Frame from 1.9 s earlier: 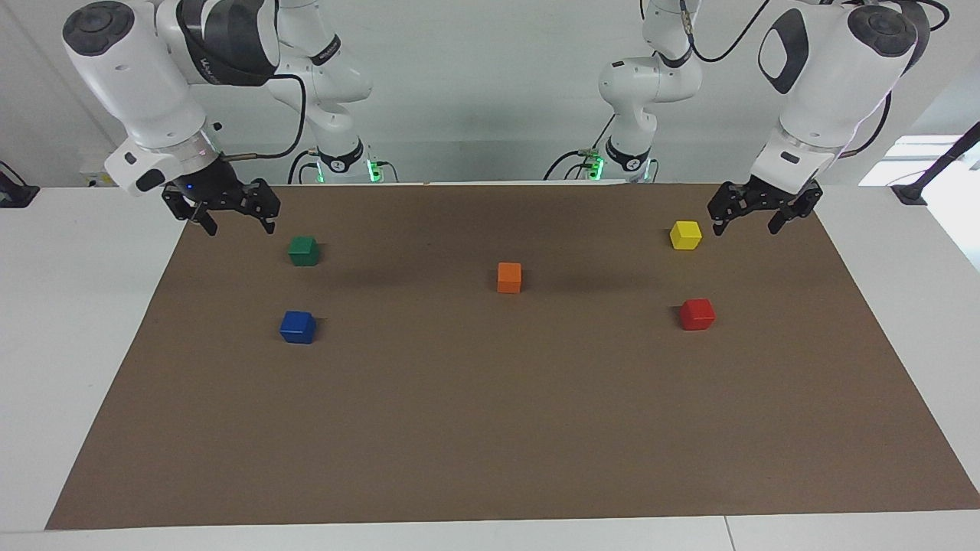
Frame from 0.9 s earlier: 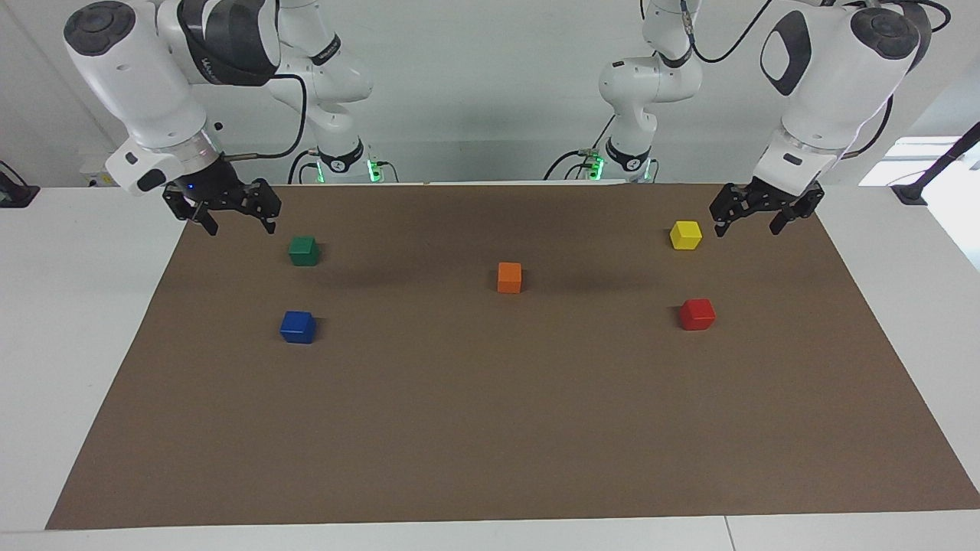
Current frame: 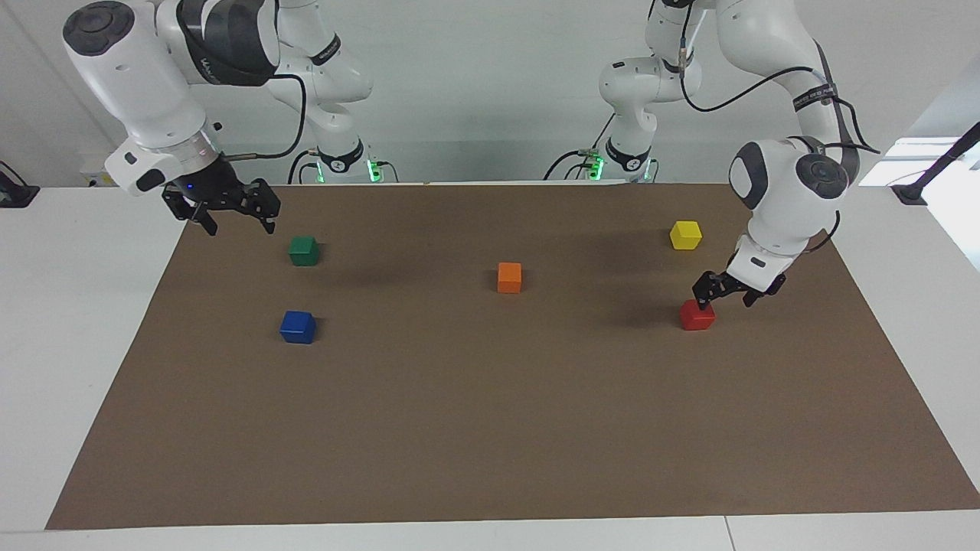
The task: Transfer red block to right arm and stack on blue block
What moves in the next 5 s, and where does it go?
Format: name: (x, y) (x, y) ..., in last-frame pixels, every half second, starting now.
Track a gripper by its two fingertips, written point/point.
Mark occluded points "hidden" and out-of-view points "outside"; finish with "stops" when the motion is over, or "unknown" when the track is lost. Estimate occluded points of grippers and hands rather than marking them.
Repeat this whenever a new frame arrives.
red block: (697, 314) (697, 314) (697, 314) (697, 314) (698, 314) (698, 310) (681, 255) (628, 213) (565, 200) (481, 189) (448, 188)
robot's left gripper: (704, 309)/(747, 306) (692, 312)/(732, 309) (684, 321)/(724, 318) (682, 321)/(722, 318) (681, 321)/(719, 318) (683, 315)/(704, 311) (674, 266)/(690, 257) (621, 228)/(627, 211) (559, 220)/(560, 199) (484, 210)/(483, 188) (450, 207)/(444, 184)
robot's right gripper: (215, 230)/(269, 229) (215, 230)/(269, 229) (215, 230)/(269, 229) (215, 231)/(269, 229) (215, 231)/(269, 229) (215, 231)/(269, 229) (216, 232)/(270, 230) (276, 246)/(315, 226) (351, 246)/(356, 214) (404, 223)/(381, 191) (433, 216)/(400, 188)

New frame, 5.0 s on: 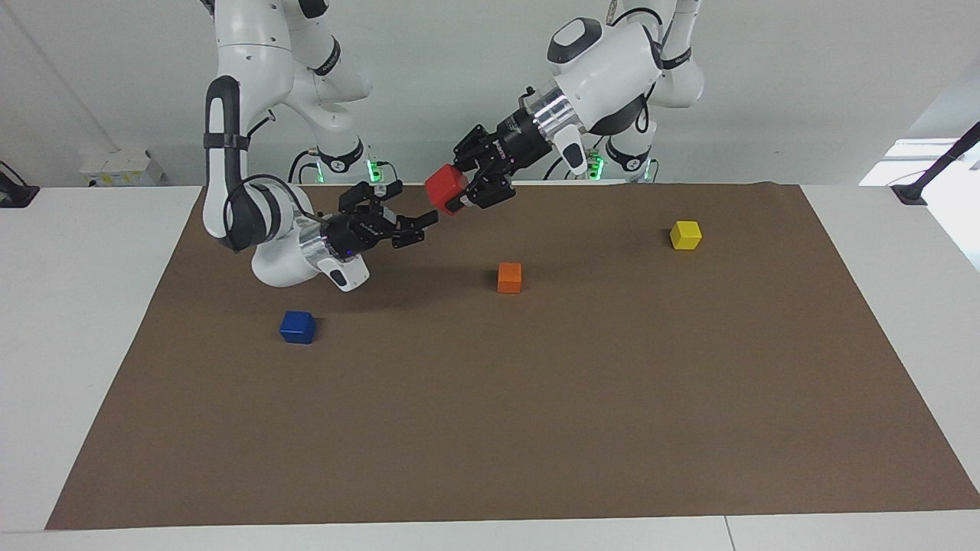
red block: (446, 188) (436, 189) (433, 193) (435, 194) (435, 197) (439, 208) (431, 217) (369, 216) (290, 229) (239, 261) (260, 296)
robot's left gripper: (449, 208)/(441, 185) (438, 209)/(427, 185) (433, 212)/(424, 189) (435, 214)/(425, 191) (437, 215)/(425, 188) (485, 217)/(461, 177) (577, 264)/(548, 232) (652, 309)/(649, 281) (697, 285)/(726, 263) (697, 248)/(743, 240) (689, 230)/(737, 227)
robot's right gripper: (436, 215)/(403, 187) (451, 209)/(418, 182) (465, 211)/(437, 186) (463, 208)/(445, 192) (464, 212)/(446, 195) (465, 223)/(449, 206) (440, 236)/(435, 216) (384, 241)/(387, 222) (296, 253)/(313, 238) (234, 284)/(264, 277) (254, 320)/(284, 318)

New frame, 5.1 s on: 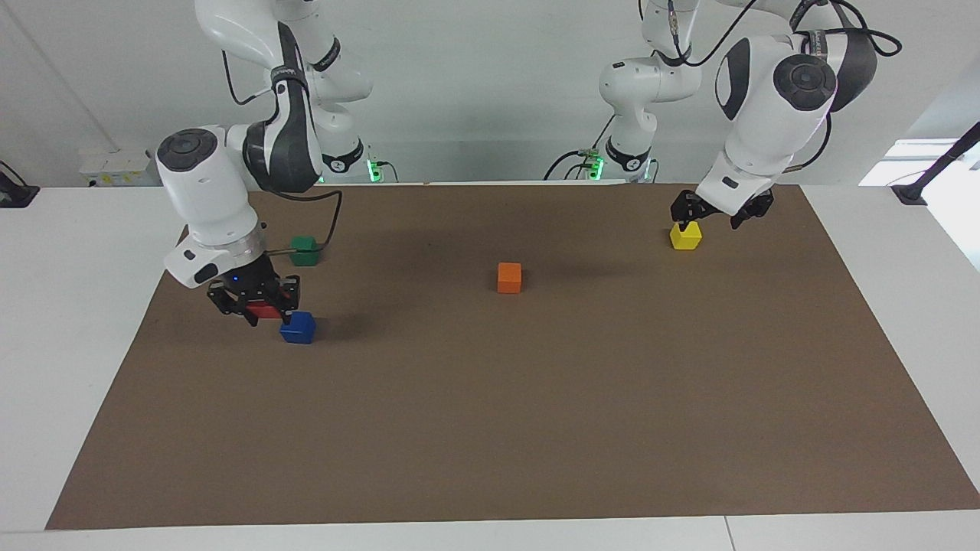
red block: (265, 303) (275, 310) (276, 311) (278, 315) (281, 318) (284, 318) stops
robot's right gripper: (256, 324)/(285, 322) (267, 329)/(293, 330) (266, 330)/(292, 332) (271, 335)/(296, 336) (271, 337)/(297, 338) (275, 337)/(300, 338) (275, 337)/(300, 338) (269, 335)/(306, 336) (263, 329)/(308, 330) (262, 286)/(310, 287) (242, 215)/(295, 216)

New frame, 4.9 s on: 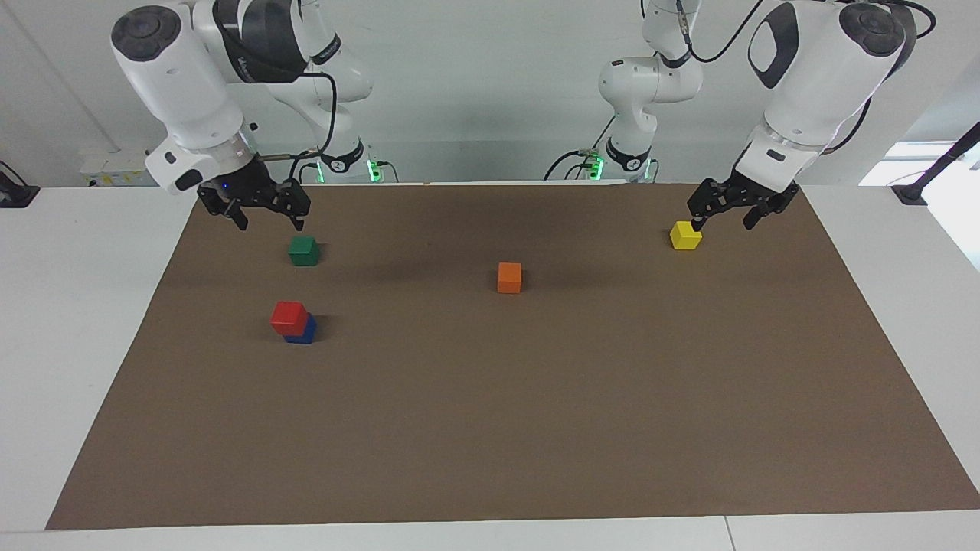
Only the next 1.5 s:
robot's right gripper: (246, 227)/(298, 228) (229, 214)/(282, 214) stops

